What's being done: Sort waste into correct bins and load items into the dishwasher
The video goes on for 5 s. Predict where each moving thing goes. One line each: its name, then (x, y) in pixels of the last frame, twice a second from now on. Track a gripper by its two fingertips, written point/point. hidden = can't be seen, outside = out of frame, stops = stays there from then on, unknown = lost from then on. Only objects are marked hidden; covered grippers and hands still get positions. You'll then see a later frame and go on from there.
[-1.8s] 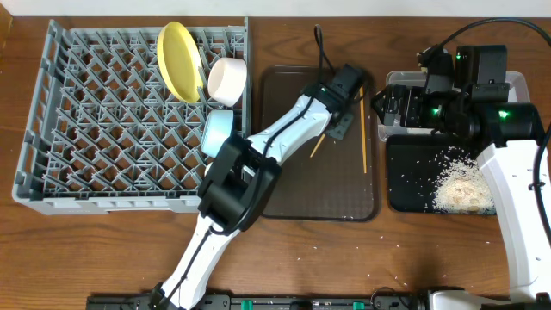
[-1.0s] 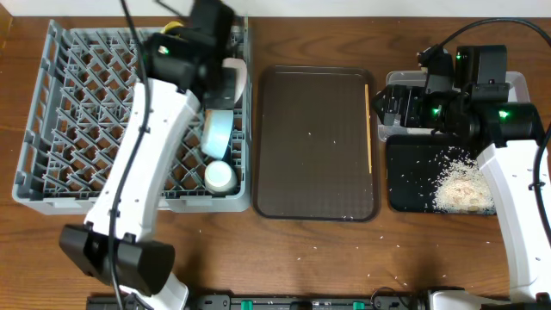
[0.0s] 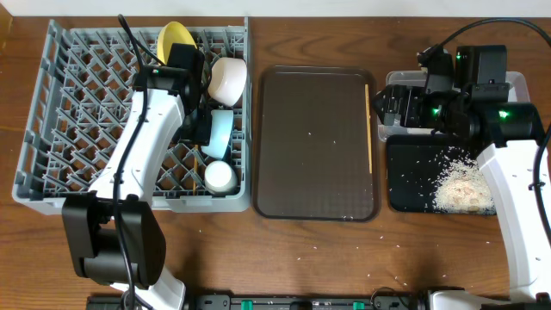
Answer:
wooden chopstick: (368, 129) (368, 129) (368, 129) (368, 129) (368, 129) (369, 129) (361, 128) (348, 127) (327, 122) (324, 121) (331, 123)
left gripper: (194, 127)/(200, 128) (257, 105)/(268, 109) (324, 111)/(336, 116) (354, 124)/(367, 131) (360, 129)/(372, 135) (364, 131)/(372, 135) (358, 131)/(364, 134) (345, 129)/(352, 131) (324, 119)/(331, 122) (322, 118)/(328, 120) (324, 120)/(332, 123)

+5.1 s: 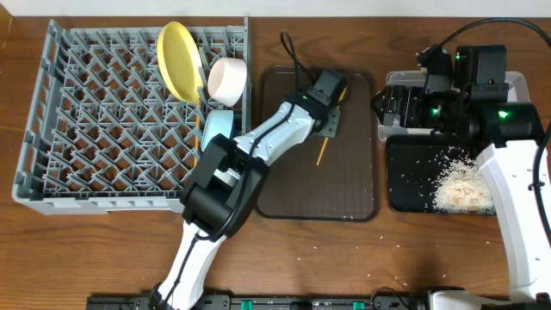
wooden chopstick: (332, 124) (334, 125) (334, 125) (334, 125) (331, 125) (323, 124) (301, 125) (225, 131) (183, 139) (195, 149) (195, 149)
left gripper: (324, 121)/(333, 124) (324, 121)/(334, 125) (328, 120)/(339, 125) (331, 120)/(340, 125) (329, 121)/(334, 123) (321, 121)/(327, 123) (299, 121)/(305, 124) (222, 125)/(228, 126) (180, 131)/(186, 131) (189, 135)/(197, 136) (145, 145)/(169, 145)

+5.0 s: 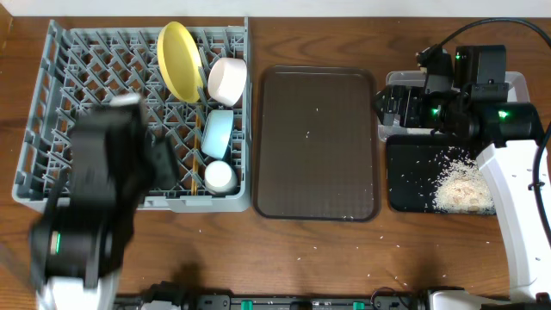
left gripper: (145, 145)/(169, 145) (131, 175)/(171, 177) (134, 173)/(174, 173) (137, 171)/(177, 170) (125, 182)/(166, 174) (123, 184)/(165, 174) (124, 184)/(167, 173) stops
right gripper: (375, 110)/(375, 98) (375, 110)/(375, 98) (375, 110)/(375, 98) (375, 110)/(375, 98) (375, 110)/(375, 98) (375, 110)/(375, 98) (375, 110)/(375, 98) (375, 110)/(375, 98) (377, 112)/(377, 99) (385, 111)/(385, 96) (389, 104)/(424, 90)

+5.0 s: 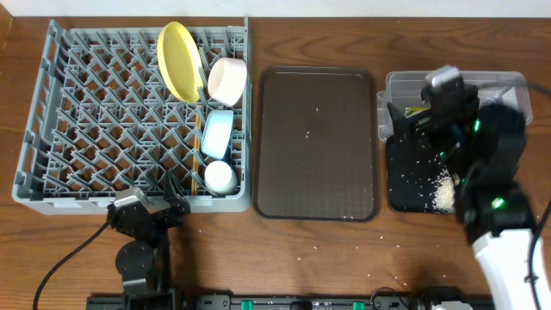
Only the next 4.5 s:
right gripper: (389, 104)/(424, 90) (379, 178)/(425, 156) (379, 191)/(424, 170) (388, 186)/(437, 171) stops

